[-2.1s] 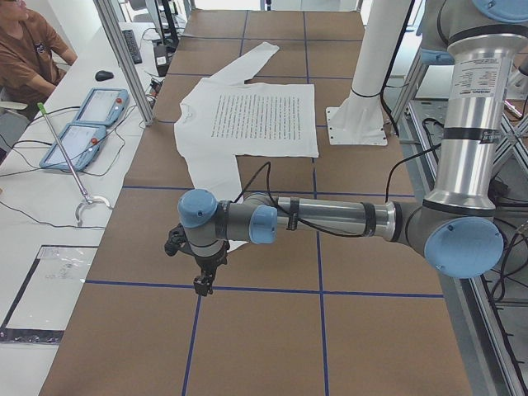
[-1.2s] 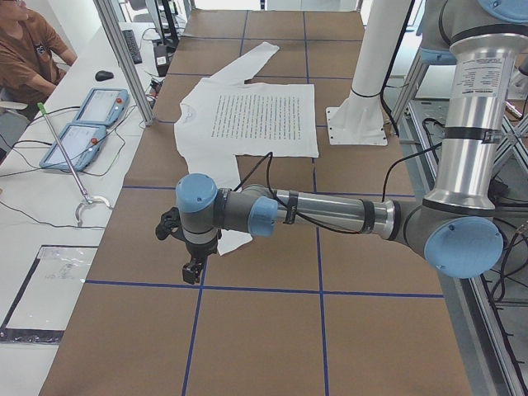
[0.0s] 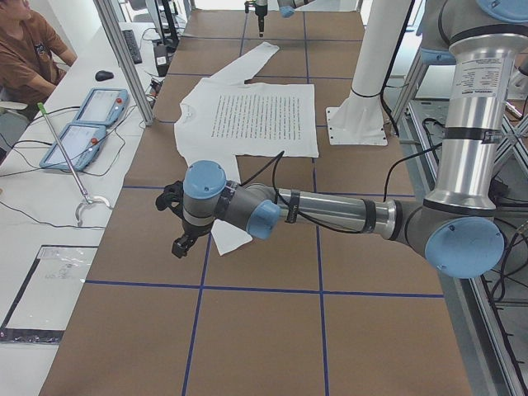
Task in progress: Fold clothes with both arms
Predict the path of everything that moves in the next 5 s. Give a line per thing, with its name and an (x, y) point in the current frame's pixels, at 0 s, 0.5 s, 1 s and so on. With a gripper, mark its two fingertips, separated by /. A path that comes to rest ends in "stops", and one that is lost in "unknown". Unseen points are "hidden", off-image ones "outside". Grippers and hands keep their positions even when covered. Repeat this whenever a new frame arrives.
robot's right gripper: (262, 38)/(261, 30) (267, 45)/(266, 38) (268, 48)/(267, 41) (268, 48)/(267, 43) (265, 45)/(265, 45) (260, 43)/(260, 42) (238, 43)/(238, 43) (221, 64)/(221, 64) (223, 92)/(223, 92) (227, 112)/(227, 111) (219, 125)/(218, 123)

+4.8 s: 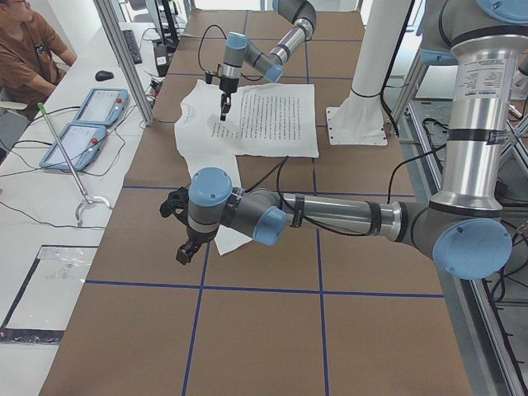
robot's left gripper: (187, 258)/(208, 236) (186, 260)/(206, 238) (193, 247)/(205, 222) (217, 238)/(220, 213) (231, 247)/(231, 225) (231, 255)/(231, 233) (232, 254)/(234, 232) (234, 257)/(235, 237) (234, 255)/(235, 240) (233, 245)/(234, 242) (234, 229)/(234, 229)
robot's right gripper: (222, 122)/(222, 121) (217, 126)/(215, 121) (221, 112)/(220, 103) (225, 77)/(226, 67) (231, 42)/(230, 32) (236, 33)/(235, 23) (237, 29)/(236, 20) stops

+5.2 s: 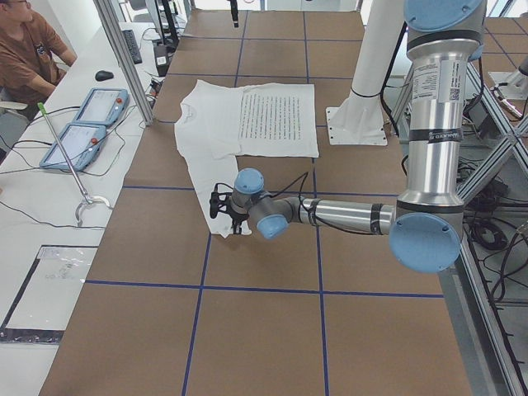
white long-sleeved printed shirt: (238, 135) (240, 130) (242, 124) (243, 116) stops
robot's left gripper: (234, 212)/(234, 212) (223, 160)/(223, 160) (216, 109)/(216, 108) (219, 60)/(219, 60) (237, 58)/(237, 58) (233, 75)/(233, 75) (243, 81)/(243, 81) (250, 81)/(250, 81) (251, 83)/(250, 77) (248, 89)/(246, 72) (252, 108)/(251, 91)
robot's right gripper: (239, 27)/(239, 19) (245, 28)/(244, 19) (246, 29)/(245, 21) (246, 30)/(246, 21) (246, 32)/(246, 23) (246, 33)/(245, 25) (244, 36)/(244, 27) (244, 36)/(244, 28) (242, 37)/(243, 29) (243, 41)/(243, 33) (253, 53)/(255, 46)

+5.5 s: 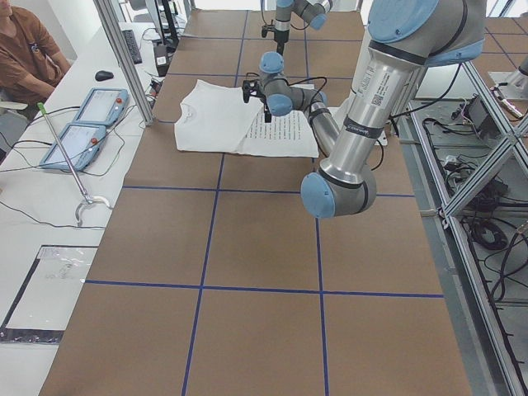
robot's left gripper: (269, 124)/(269, 107) (279, 139)/(279, 121) (281, 140)/(281, 122) (282, 140)/(282, 122) (282, 141)/(282, 123) (282, 141)/(283, 123) (288, 146)/(288, 128) (316, 154)/(312, 138) (319, 156)/(315, 141) stops
robot's right gripper: (283, 70)/(285, 62) (303, 83)/(304, 74) (311, 89)/(311, 80) (312, 90)/(311, 82) (312, 90)/(311, 84) (312, 87)/(312, 87) (310, 85)/(310, 85) (308, 83)/(308, 83) stops

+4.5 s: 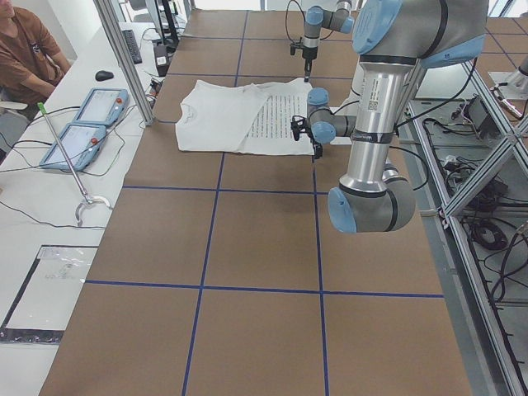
white long-sleeved printed shirt: (247, 118) (247, 118) (247, 117) (247, 117) (246, 117) (247, 117) (250, 115) (260, 114) (269, 113) (257, 115) (253, 115)
robot's left gripper: (316, 158)/(313, 143) (316, 158)/(312, 145) (318, 159)/(315, 146) (319, 158)/(316, 147) (317, 152)/(316, 148) (314, 144)/(314, 144) (317, 132)/(317, 132) (335, 125)/(335, 125) (343, 121)/(343, 120) (302, 120)/(302, 120) (263, 124)/(263, 123)
robot's right gripper: (307, 83)/(307, 82) (306, 82)/(306, 82) (305, 81)/(305, 81) (304, 81)/(304, 81) (304, 80)/(304, 80) (302, 79)/(302, 79) (309, 71)/(309, 71) (327, 59)/(327, 59) (325, 53)/(325, 53) (292, 52)/(292, 52) (260, 56)/(260, 56)

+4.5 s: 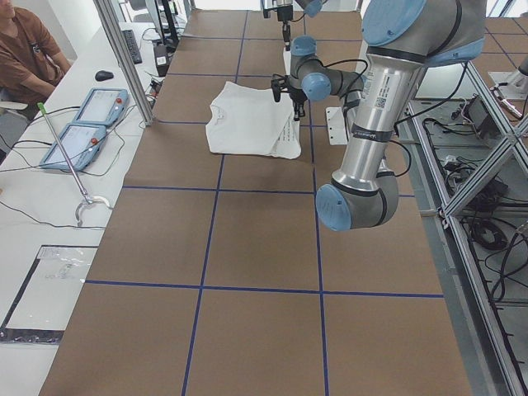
white long-sleeved printed shirt: (257, 115) (252, 115) (248, 115) (244, 115) (243, 116) (242, 117) stops
robot's left gripper: (298, 121)/(298, 120) (262, 124)/(261, 124) (241, 133)/(241, 132) (224, 132)/(223, 131) (214, 136)/(214, 136) (213, 140)/(213, 140) (213, 145)/(212, 138) (208, 148)/(205, 136) (208, 148)/(205, 135) (208, 144)/(205, 131) (208, 143)/(205, 129)
robot's right gripper: (290, 52)/(290, 52) (257, 56)/(257, 56) (236, 62)/(237, 61) (229, 65)/(229, 64) (230, 70)/(230, 70) (231, 75)/(232, 75) (226, 76)/(230, 73) (229, 75)/(235, 70) (259, 84)/(263, 78) (268, 90)/(272, 83) (271, 91)/(273, 85)

